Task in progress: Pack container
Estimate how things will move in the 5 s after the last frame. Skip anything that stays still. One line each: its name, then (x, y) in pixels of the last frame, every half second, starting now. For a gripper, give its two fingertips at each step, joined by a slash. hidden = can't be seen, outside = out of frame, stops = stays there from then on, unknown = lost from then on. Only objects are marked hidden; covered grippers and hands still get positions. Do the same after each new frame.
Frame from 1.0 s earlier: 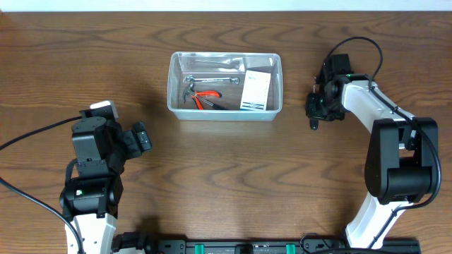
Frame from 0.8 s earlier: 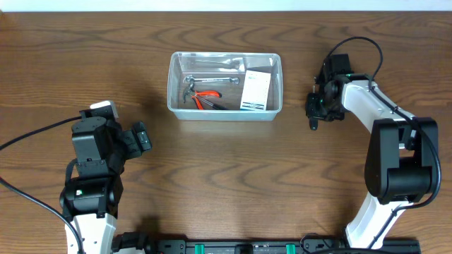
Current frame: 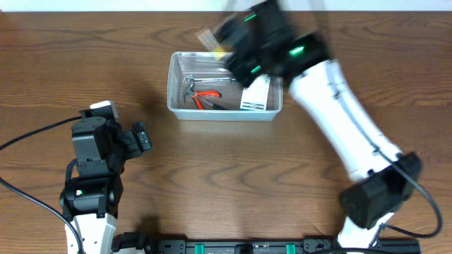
black and yellow screwdriver: (223, 54) hidden (218, 89) stops
robot's right gripper: (223, 68)/(227, 65) (207, 88)/(207, 83) (222, 93)/(222, 84) (234, 85)/(246, 62) (305, 27)/outside (371, 118)/(441, 88) (366, 133)/(429, 111) (371, 127)/(433, 115) (338, 169)/(375, 173) (323, 169)/(357, 173) (319, 172)/(352, 175)

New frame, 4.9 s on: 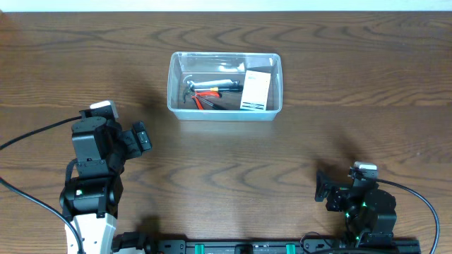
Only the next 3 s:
robot's left gripper: (107, 126)/(145, 119) (107, 126)/(145, 119) (100, 129)/(141, 123) (95, 137)/(137, 131) (109, 144)/(145, 138) (111, 147)/(146, 140) (112, 147)/(147, 140)

